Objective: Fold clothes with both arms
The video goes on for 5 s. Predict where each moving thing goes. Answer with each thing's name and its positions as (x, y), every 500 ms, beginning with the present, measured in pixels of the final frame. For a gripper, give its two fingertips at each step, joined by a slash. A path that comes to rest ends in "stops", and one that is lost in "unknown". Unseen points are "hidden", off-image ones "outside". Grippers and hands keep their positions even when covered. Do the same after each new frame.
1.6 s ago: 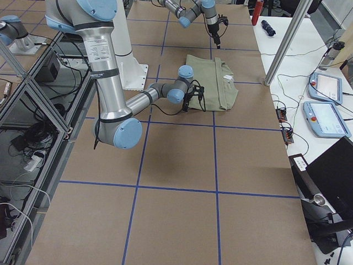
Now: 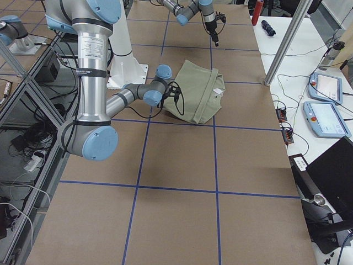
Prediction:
olive green shirt: (194, 93) (184, 96) (173, 99) (170, 100) (170, 100) (170, 100) (174, 97) (184, 91) (192, 88) (200, 85) (201, 85)
robot's left gripper: (214, 42)/(217, 47) (213, 41)/(216, 46) (204, 47)/(206, 52) (177, 61)/(179, 66) (170, 67)/(173, 72) (173, 70)/(174, 73) (177, 70)/(178, 70) (196, 62)/(196, 62) (213, 60)/(213, 61) (226, 66)/(226, 67) (229, 67)/(230, 68)
robot's right gripper: (161, 106)/(161, 107) (132, 102)/(132, 102) (136, 95)/(133, 103) (164, 87)/(159, 99) (173, 85)/(168, 97) (174, 86)/(168, 98) (175, 87)/(169, 99) (176, 86)/(170, 98) (178, 84)/(172, 97) (180, 85)/(175, 98) (181, 85)/(176, 98)

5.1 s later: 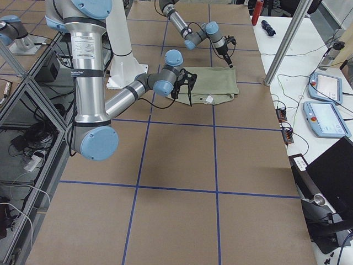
robot's left gripper: (230, 65)/(231, 68) (228, 56)/(230, 62) (215, 42)/(216, 48) (205, 34)/(205, 39) (203, 34)/(203, 38) (203, 34)/(203, 39) (201, 36)/(201, 41) stops
robot's right gripper: (182, 85)/(177, 98) (186, 85)/(182, 98) (188, 82)/(186, 93) (180, 81)/(180, 89) (172, 83)/(172, 90) (170, 86)/(171, 93) (172, 89)/(173, 96) (172, 89)/(174, 96) stops

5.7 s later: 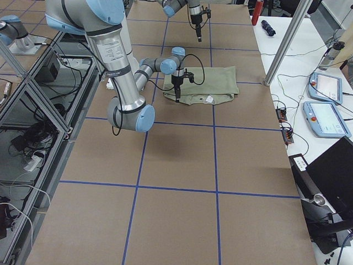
robot's right gripper: (176, 95)/(177, 102) (174, 102)/(175, 109) (179, 96)/(180, 103) (186, 87)/(189, 94) (192, 88)/(196, 95) (195, 92)/(200, 98) (198, 95)/(202, 101) (202, 100)/(207, 106) (209, 93)/(214, 99) (216, 90)/(221, 96) (216, 92)/(221, 99)

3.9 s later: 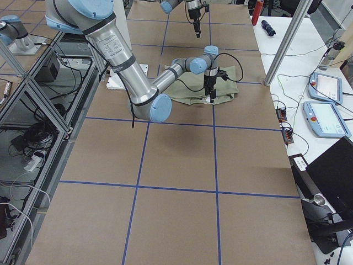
robot's right gripper: (207, 96)/(212, 103) (215, 89)/(220, 96) (216, 92)/(221, 98) (216, 93)/(221, 99) (219, 96)/(225, 103) (222, 100)/(228, 107) (223, 93)/(229, 100) (224, 88)/(230, 95) (230, 92)/(236, 99) (241, 97)/(247, 104) (233, 92)/(239, 101)

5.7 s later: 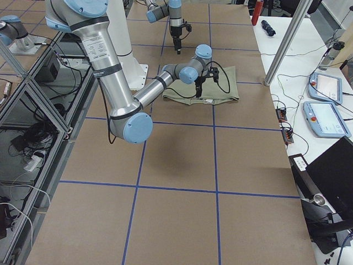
robot's left gripper: (176, 52)/(178, 56) (171, 63)/(174, 68) (171, 65)/(174, 70) (165, 68)/(168, 72) (165, 67)/(168, 71) (166, 67)/(168, 71) (166, 69)/(167, 71) (167, 69)/(167, 69) stops
robot's right gripper: (196, 85)/(197, 97) (185, 83)/(184, 95) (184, 83)/(183, 95) (184, 84)/(182, 95) (184, 83)/(182, 95) (184, 83)/(182, 95) (184, 84)/(183, 95) (184, 84)/(182, 95) (176, 83)/(172, 93) (167, 84)/(160, 92) (167, 85)/(159, 92)

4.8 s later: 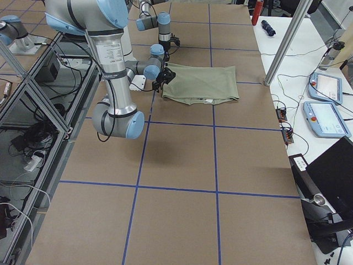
olive green shirt: (200, 84) (200, 84) (200, 84) (200, 84) (200, 84) (200, 84) (197, 83) (190, 82) (184, 81) (188, 81) (192, 81)
robot's left gripper: (166, 66)/(166, 66) (166, 66)/(166, 66) (166, 66)/(166, 66) (165, 66)/(166, 66) (165, 66)/(165, 66) (165, 66)/(165, 66) (162, 62)/(162, 62) (151, 56)/(151, 57) (152, 54)/(152, 54) (170, 52)/(170, 52) (189, 56)/(189, 56)
robot's right gripper: (166, 85)/(158, 92) (169, 86)/(161, 93) (170, 88)/(162, 95) (170, 89)/(162, 96) (168, 90)/(164, 93) (167, 89)/(166, 89) (164, 86)/(164, 86) (153, 77)/(152, 77) (157, 76)/(157, 77) (176, 74)/(176, 74) (193, 74)/(192, 74)

